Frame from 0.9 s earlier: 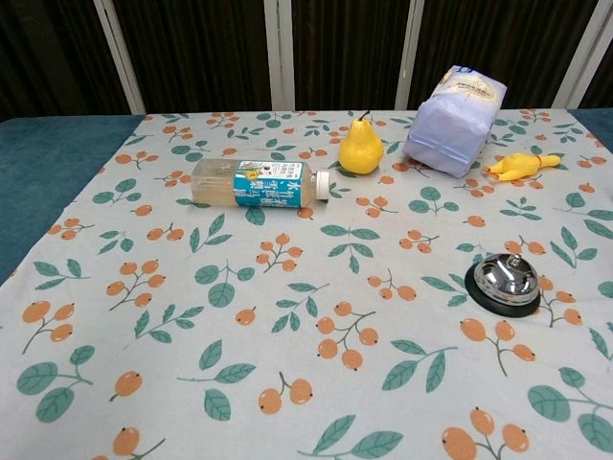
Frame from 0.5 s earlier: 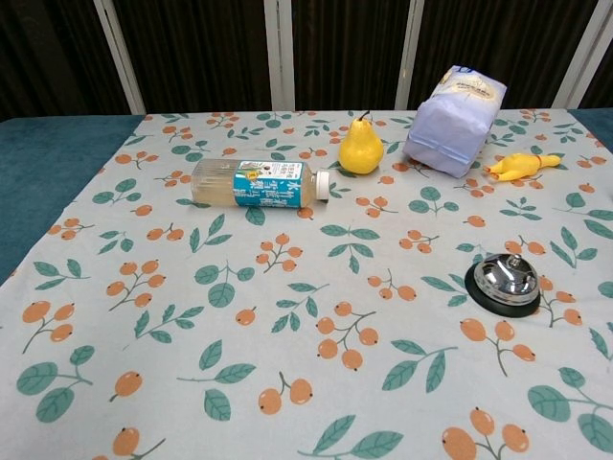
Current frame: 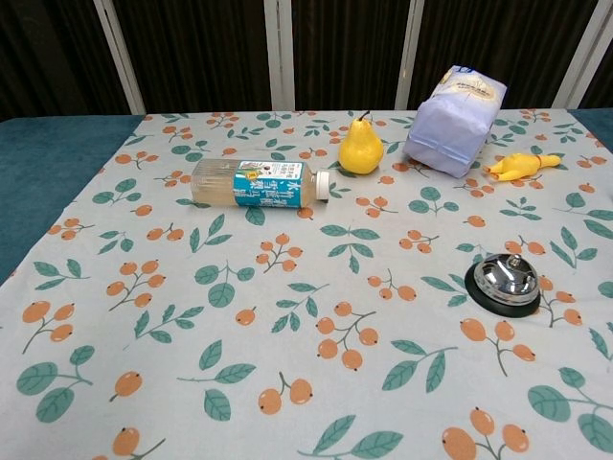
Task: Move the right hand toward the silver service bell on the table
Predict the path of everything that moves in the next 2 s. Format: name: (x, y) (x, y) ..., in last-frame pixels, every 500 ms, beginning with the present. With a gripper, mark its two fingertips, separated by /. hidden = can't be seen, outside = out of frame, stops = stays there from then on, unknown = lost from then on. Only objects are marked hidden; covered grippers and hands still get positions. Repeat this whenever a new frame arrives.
orange-tipped robot gripper: outside outside (543, 229)/(609, 269) (522, 238)/(589, 280) (509, 249)/(577, 294)

